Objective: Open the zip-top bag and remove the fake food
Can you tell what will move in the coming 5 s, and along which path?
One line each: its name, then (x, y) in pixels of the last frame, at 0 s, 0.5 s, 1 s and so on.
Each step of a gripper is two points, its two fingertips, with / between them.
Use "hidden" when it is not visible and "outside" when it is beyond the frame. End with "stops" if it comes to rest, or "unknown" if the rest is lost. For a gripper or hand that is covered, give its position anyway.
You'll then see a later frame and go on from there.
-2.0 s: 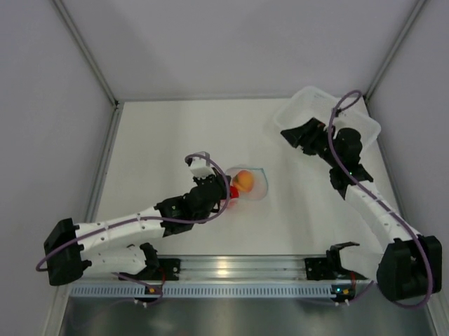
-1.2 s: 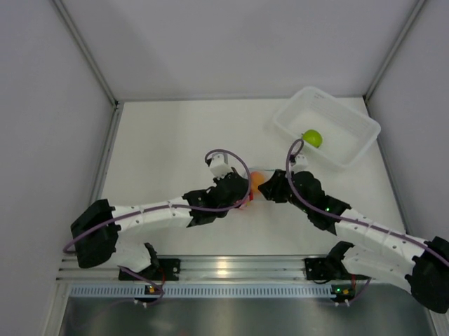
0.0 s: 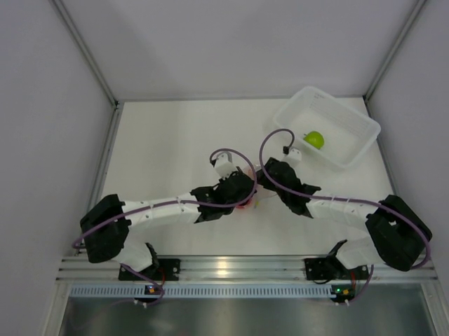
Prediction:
clear zip-top bag with blue seal: (256, 188) (272, 191) (276, 198) (276, 200) (275, 202) (273, 204) (270, 202) (264, 195) (256, 188) stops
orange fake peach: (253, 180) (272, 181) (277, 191) (277, 195) (276, 197) (275, 199) hidden (283, 161) (327, 121) (326, 117) (323, 125)
red fake apple: (244, 199) (272, 199) (276, 205) (276, 205) (275, 208) (273, 210) (271, 207) (267, 202) (258, 200) (252, 202) (244, 203)
robot's left gripper: (254, 182)/(254, 182) (263, 174)/(263, 174) (258, 186)/(258, 186) (258, 187)/(258, 187) (257, 186)/(257, 186) (256, 186)/(256, 186) (254, 184)/(254, 184) (245, 185)/(245, 185) (236, 184)/(236, 184) stops
robot's right gripper: (257, 172)/(265, 175) (282, 166)/(293, 167) (276, 179)/(291, 178) (272, 183)/(290, 180) (269, 183)/(285, 181) (268, 185)/(285, 182) (261, 176)/(279, 174) (263, 155)/(281, 154) (325, 111)/(341, 120) (321, 109)/(335, 116) (316, 108)/(337, 116)

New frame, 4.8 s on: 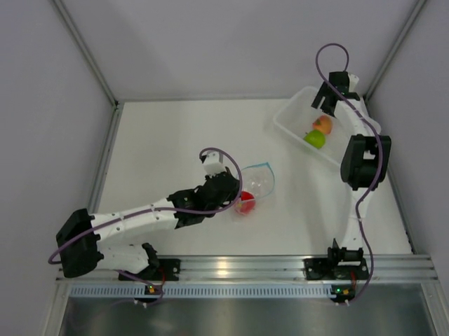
clear zip-top bag with blue seal: (253, 188) (253, 188) (253, 190) (264, 198) (273, 207) (272, 211) (269, 214) (271, 216) (268, 219) (267, 220) (270, 217)
red fake apple: (245, 202) (244, 203) (244, 202) (256, 209) (268, 216) (267, 216) (268, 218) (271, 220) (267, 221) (267, 224) (270, 214)
robot's left gripper: (239, 182)/(239, 182) (238, 182)/(238, 182) (241, 183)/(241, 183) (255, 183)/(255, 183) (264, 194)/(264, 194) (260, 191)/(260, 191) (260, 193)/(260, 193) (259, 195)/(259, 195) (251, 199)/(251, 199) (247, 198)/(247, 198) (254, 195)/(254, 195)
robot's right gripper: (318, 109)/(338, 118) (296, 116)/(313, 120) (258, 169)/(266, 167) (257, 190)/(266, 188) (269, 197)/(280, 194) (266, 209)/(279, 205) (257, 212)/(275, 207) (259, 214)/(279, 208) (255, 220)/(275, 213) (254, 222)/(273, 216) (260, 210)/(280, 205)

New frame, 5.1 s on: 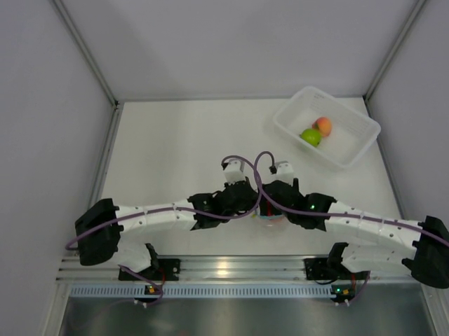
clear zip-top bag with blue seal: (271, 216) (273, 213) (268, 205) (253, 192) (224, 182) (189, 156) (205, 156) (210, 153) (214, 153) stops
red fake apple: (271, 211) (273, 196) (284, 179) (327, 140) (334, 139) (329, 151) (336, 153) stops
robot's left gripper: (257, 195)/(257, 195) (260, 199)/(260, 199) (250, 196)/(250, 196) (239, 190)/(239, 190) (214, 181)/(214, 181) (181, 162)/(181, 162) (189, 148)/(189, 148) (195, 141)/(216, 138) (149, 147)/(176, 135) (106, 175)/(135, 168) (106, 178)/(135, 168)
robot's right gripper: (261, 203)/(282, 199) (259, 185)/(281, 184) (265, 168)/(286, 166) (320, 128)/(341, 136) (328, 131)/(345, 140) (324, 129)/(346, 139) (304, 157)/(330, 161) (316, 170)/(343, 174) (326, 168)/(356, 171) (339, 172)/(372, 174) (325, 177)/(356, 176)

